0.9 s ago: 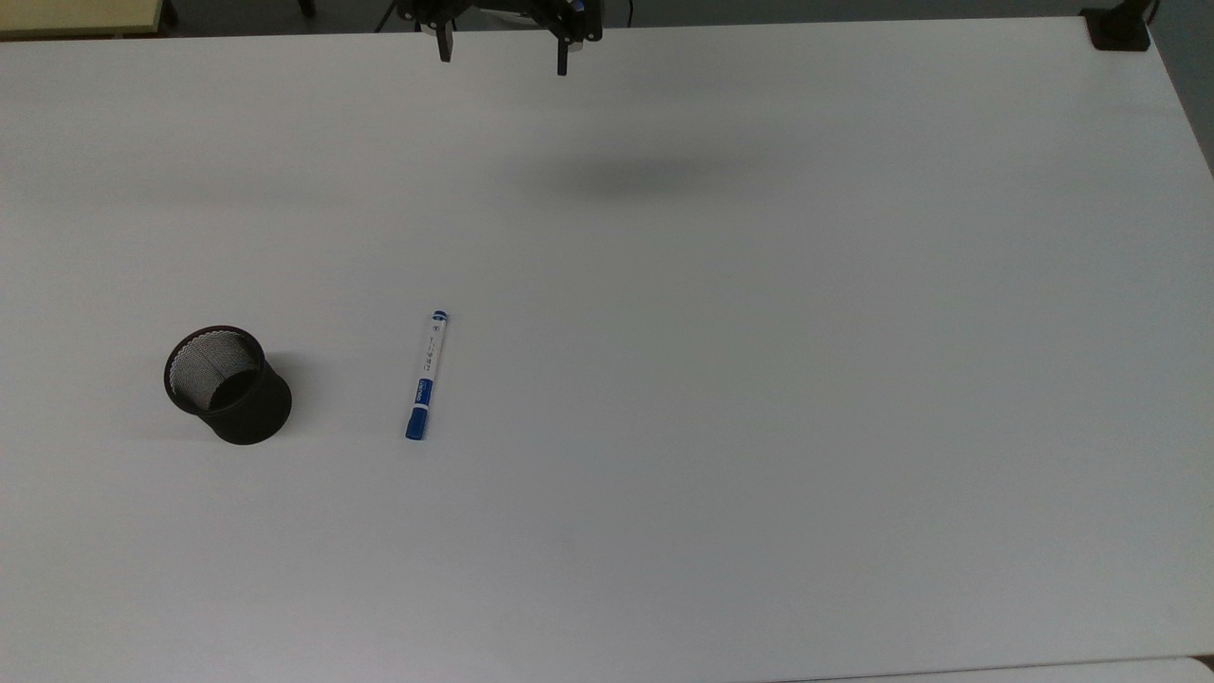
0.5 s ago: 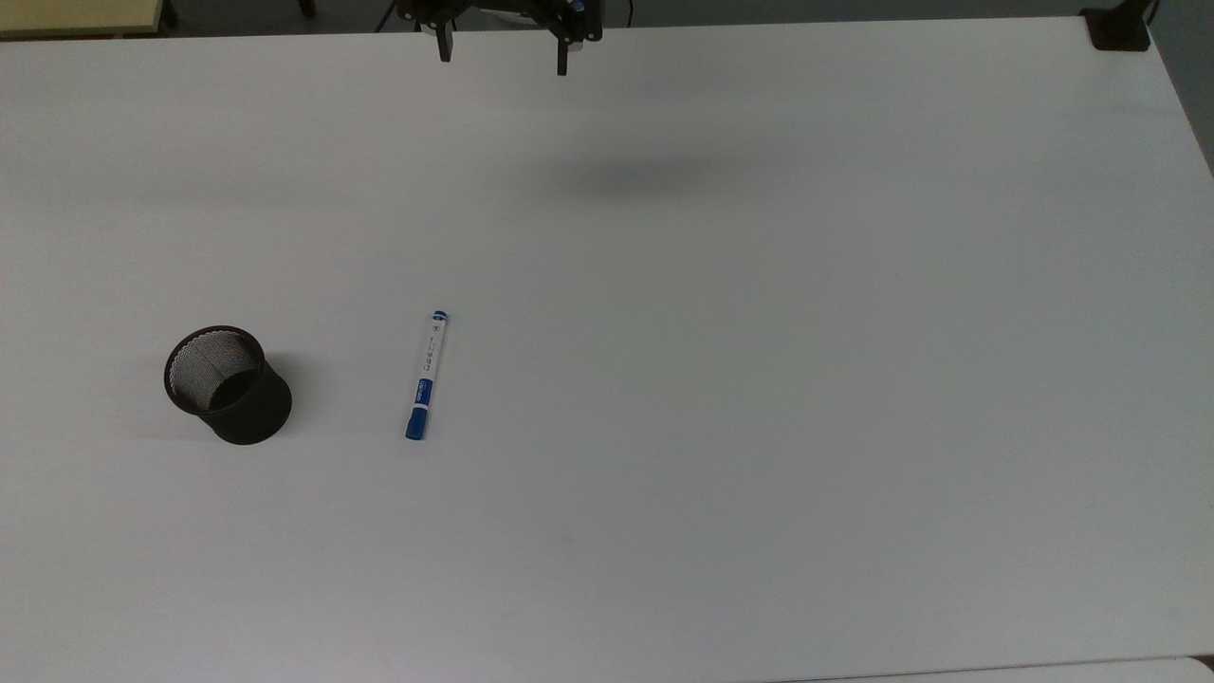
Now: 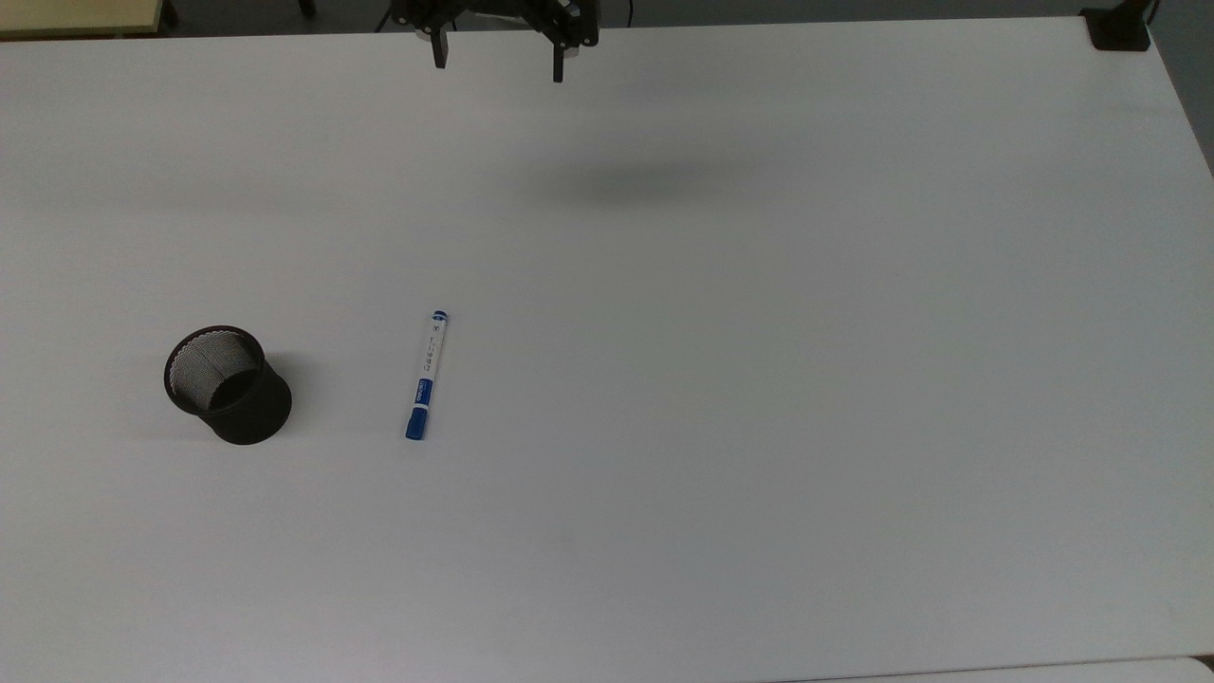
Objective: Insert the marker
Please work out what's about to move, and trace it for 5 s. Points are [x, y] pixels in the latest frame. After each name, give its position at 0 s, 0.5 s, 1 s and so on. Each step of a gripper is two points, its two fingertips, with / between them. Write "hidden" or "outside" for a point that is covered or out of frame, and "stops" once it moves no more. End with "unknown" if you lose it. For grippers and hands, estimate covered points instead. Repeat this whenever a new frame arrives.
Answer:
blue and white marker: [427, 376] [427, 376] [427, 376] [427, 376] [427, 376] [427, 376] [427, 376] [427, 376] [422, 376] [412, 379] [364, 373]
gripper: [445, 59]/[552, 71] [428, 92]/[536, 105] [417, 217]/[517, 231] [398, 327]/[491, 342] [380, 392]/[453, 405] [394, 419]/[448, 429] [395, 422]/[432, 429] [388, 420]/[437, 429] [400, 424]/[425, 428] [398, 427]/[414, 429] [350, 420]/[368, 424]

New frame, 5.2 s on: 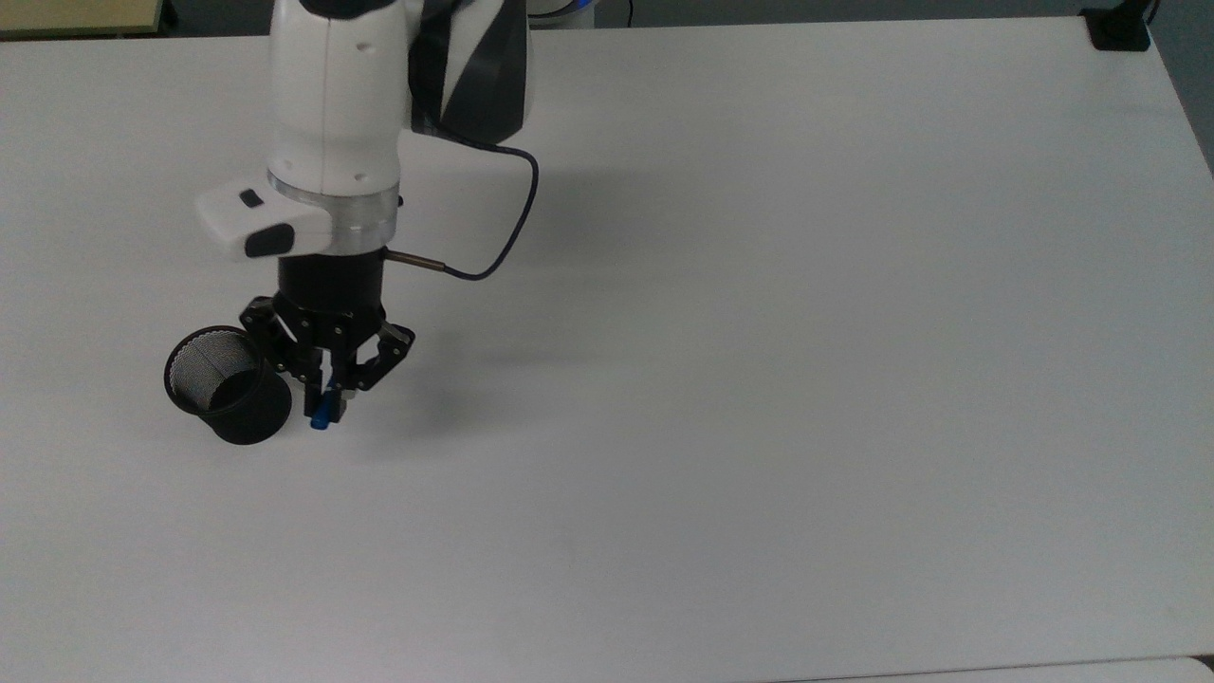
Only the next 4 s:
blue and white marker: [345, 370] [225, 367] [164, 367] [168, 382] [192, 391] [214, 391] stops
gripper: [317, 411]/[336, 415] [176, 398]/[196, 404] [117, 398]/[137, 405] [121, 417]/[140, 423] [121, 415]/[171, 432] [128, 405]/[228, 436] [281, 406]/[389, 427] [403, 255]/[511, 273] [445, 123]/[550, 140]

